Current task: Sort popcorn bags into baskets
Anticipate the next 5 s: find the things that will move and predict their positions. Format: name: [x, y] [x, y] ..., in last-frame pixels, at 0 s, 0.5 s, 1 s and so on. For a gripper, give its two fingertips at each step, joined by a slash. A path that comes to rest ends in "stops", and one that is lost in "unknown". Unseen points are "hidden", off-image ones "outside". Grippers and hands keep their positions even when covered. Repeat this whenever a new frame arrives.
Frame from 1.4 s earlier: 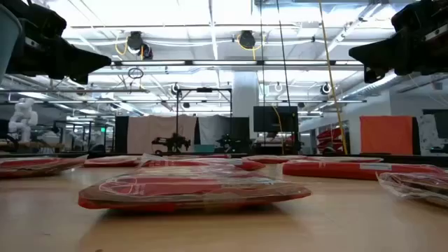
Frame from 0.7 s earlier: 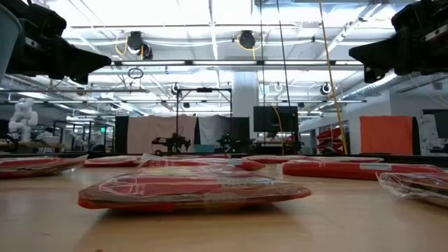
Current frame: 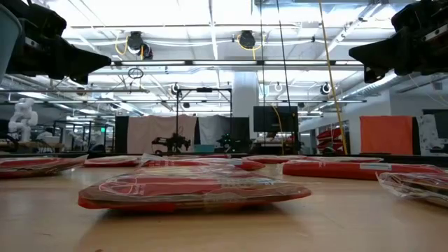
right gripper: [349, 50]/[350, 55] [349, 50]/[349, 54] [348, 50]/[349, 54] [346, 41]/[347, 44] [340, 18]/[341, 20] [336, 0]/[337, 0] outside outside outside outside outside

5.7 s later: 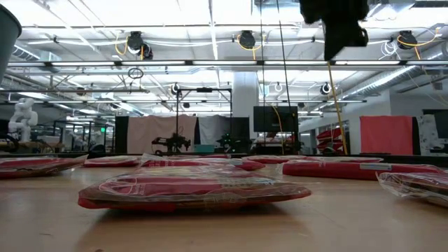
red wrapped popcorn bag: [336, 161] [336, 161] [338, 161] [340, 160] [348, 161] [355, 162] [355, 162] [352, 162] [348, 161] [343, 158] [338, 156]
right gripper: [328, 59]/[326, 59] [327, 127]/[321, 128] [336, 149]/[326, 148] [344, 163]/[333, 160] [350, 153]/[342, 151] [356, 143]/[352, 142] [355, 149]/[349, 148] [350, 161]/[343, 159] [349, 152]/[337, 149] [348, 135]/[331, 133] [347, 119]/[326, 116]

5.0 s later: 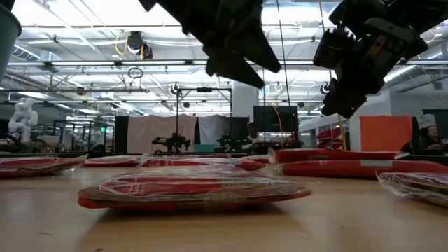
red wrapped popcorn bag: [337, 156] [337, 160] [334, 161] [330, 160] [325, 152] [318, 133] [309, 115] [298, 97] [287, 79] [243, 27] [206, 0]
left gripper: [279, 70]/[262, 86] [281, 72]/[265, 89] [283, 73]/[267, 90] [284, 71]/[267, 89] [288, 67]/[272, 84] [298, 60]/[282, 72] [298, 61]/[285, 68] [291, 69]/[282, 70] [283, 76]/[279, 72] outside outside
right gripper: [346, 118]/[326, 115] [372, 137]/[351, 135] [381, 151]/[363, 150] [362, 157]/[354, 155] [351, 147]/[346, 144] [349, 114]/[338, 108] [340, 85]/[329, 78] [326, 59]/[318, 53] [313, 33]/[307, 28] [301, 19]/[301, 9] [296, 18]/[296, 0]

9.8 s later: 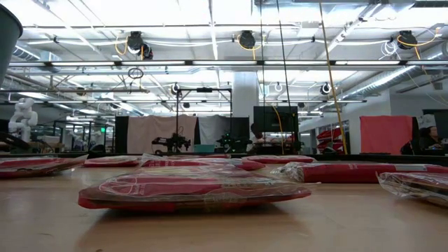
right gripper: outside [255, 17]/[238, 1] [305, 34]/[289, 21] [342, 79]/[326, 68] [370, 98]/[355, 91] [351, 101]/[336, 93] [339, 98]/[321, 86] [350, 98]/[330, 85] [361, 128]/[348, 118] [372, 167]/[364, 164] [349, 165]/[343, 162]

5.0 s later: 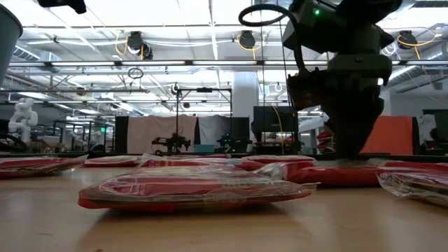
red wrapped popcorn bag: [360, 174] [356, 175] [355, 175] [352, 175] [338, 178] [343, 174] [363, 144] hidden hidden hidden hidden
red wrapped popcorn bag: [195, 190] [195, 190] [195, 190] [188, 191] [154, 192] [159, 192] stops
red wrapped popcorn bag: [203, 165] [203, 165] [203, 165] [202, 165] [198, 165] [188, 165] stops
right gripper: [349, 165]/[343, 162] [329, 141]/[326, 138] [329, 133]/[326, 131] [313, 143]/[307, 141] [297, 169]/[281, 166] [286, 167]/[277, 167] [302, 134]/[296, 134] outside outside outside outside

